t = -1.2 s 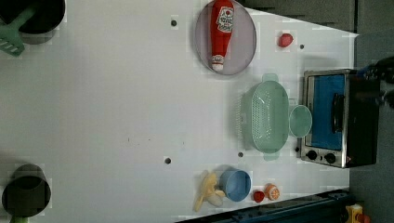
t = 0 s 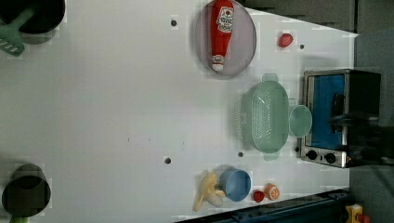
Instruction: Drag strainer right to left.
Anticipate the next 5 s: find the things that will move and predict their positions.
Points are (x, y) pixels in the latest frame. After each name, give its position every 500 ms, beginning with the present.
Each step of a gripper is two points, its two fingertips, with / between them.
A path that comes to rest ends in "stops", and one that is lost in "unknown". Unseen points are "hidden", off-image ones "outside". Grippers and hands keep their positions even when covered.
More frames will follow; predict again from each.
green strainer: (267, 117) (267, 117) (266, 117) (264, 118) (263, 118) (251, 120) (236, 122) (221, 124) (207, 120) (187, 121) (165, 128)
black robot gripper: (328, 121)/(339, 148) (270, 126)/(280, 151) (266, 99)/(269, 124) (255, 103)/(257, 130) (249, 105)/(250, 132) (236, 106)/(236, 135) (220, 109)/(220, 138) (204, 112)/(206, 142) (188, 104)/(189, 136) (165, 103)/(166, 135) (140, 111)/(142, 143)

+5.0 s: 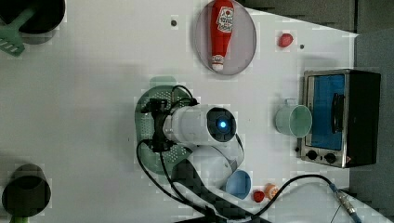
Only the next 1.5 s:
black robot gripper: (141, 110)/(143, 142) (131, 114)/(137, 148) (171, 120)/(179, 154) (278, 109)/(288, 148)

